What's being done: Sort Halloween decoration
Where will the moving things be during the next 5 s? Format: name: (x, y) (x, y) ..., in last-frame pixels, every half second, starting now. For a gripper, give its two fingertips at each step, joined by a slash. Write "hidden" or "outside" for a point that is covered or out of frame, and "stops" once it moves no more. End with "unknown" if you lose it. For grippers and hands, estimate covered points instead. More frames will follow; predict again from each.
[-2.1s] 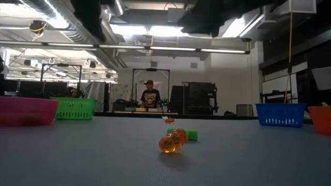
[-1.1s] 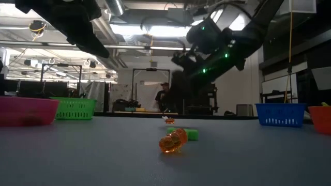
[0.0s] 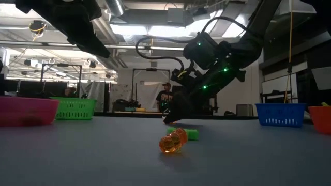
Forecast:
small orange toy: (170, 121) hidden hidden hidden hidden (203, 67) hidden hidden hidden hidden hidden
robot's right gripper: (166, 121)/(171, 119) (166, 124)/(171, 121) (167, 123)/(169, 121) (167, 118)/(169, 117) (174, 86)/(176, 87) (197, 61)/(198, 65) (258, 81)/(255, 86) outside outside outside outside

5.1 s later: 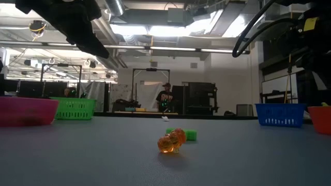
green block toy: (182, 134) (182, 134) (182, 134) (182, 134) (182, 134) (182, 134) hidden hidden hidden hidden (163, 105)
robot's left gripper: (109, 57)/(108, 54) (126, 31)/(122, 22) (154, 28)/(149, 15) (139, 81)/(124, 74) (159, 63)/(146, 57) (212, 44)/(212, 34) (190, 131)/(190, 137) (183, 142)/(182, 147) (181, 144)/(181, 147) (179, 133)/(179, 133) (152, 78)/(151, 77)

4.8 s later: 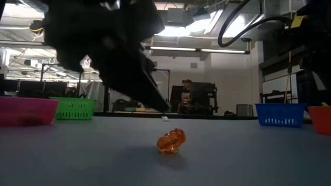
robot's left gripper: (166, 107)/(165, 107) (125, 42)/(123, 40) (64, 50)/(62, 48) (26, 89)/(24, 89) (25, 93)/(21, 93) (26, 93)/(20, 93) (26, 93)/(20, 93) (26, 93)/(20, 93) (28, 93)/(22, 93) (30, 93)/(24, 92) (31, 93)/(25, 92)
robot's right gripper: outside outside outside outside outside outside outside outside (253, 34)/(246, 59) (179, 25)/(189, 36) (163, 66)/(174, 73)

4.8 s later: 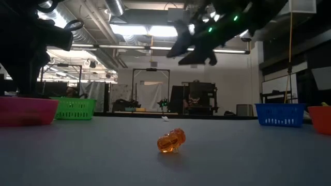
robot's left gripper: (31, 93)/(25, 92) (36, 93)/(31, 92) (38, 92)/(33, 91) stops
robot's right gripper: (169, 53)/(180, 60) (152, 80)/(165, 85) (155, 105)/(169, 105) (158, 112)/(172, 113) (159, 118)/(173, 118) (161, 118)/(172, 119) (163, 118)/(168, 118) stops

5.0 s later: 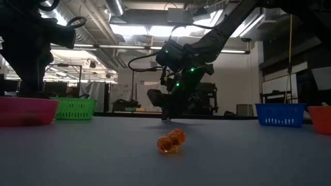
robot's left gripper: (39, 92)/(34, 91) (39, 92)/(34, 91) (40, 92)/(36, 91) (47, 90)/(43, 88) stops
robot's right gripper: (164, 118)/(168, 118) (165, 116)/(169, 116) (166, 99)/(170, 100) (196, 58)/(199, 60) (249, 35)/(251, 37) (276, 84)/(279, 83) (284, 99)/(287, 98) (285, 100)/(287, 98) (283, 101)/(289, 96) (291, 106)/(296, 100) (286, 103)/(290, 96)

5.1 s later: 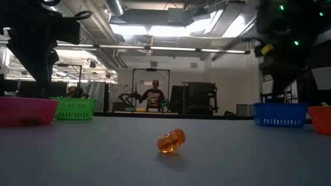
robot's right gripper: (277, 97)/(282, 90) (219, 28)/(219, 49) outside/(184, 9) (171, 29)/(151, 63) (168, 112)/(149, 116) (175, 134)/(157, 127) (165, 117)/(150, 117) (164, 148)/(150, 136) (158, 146)/(151, 140) stops

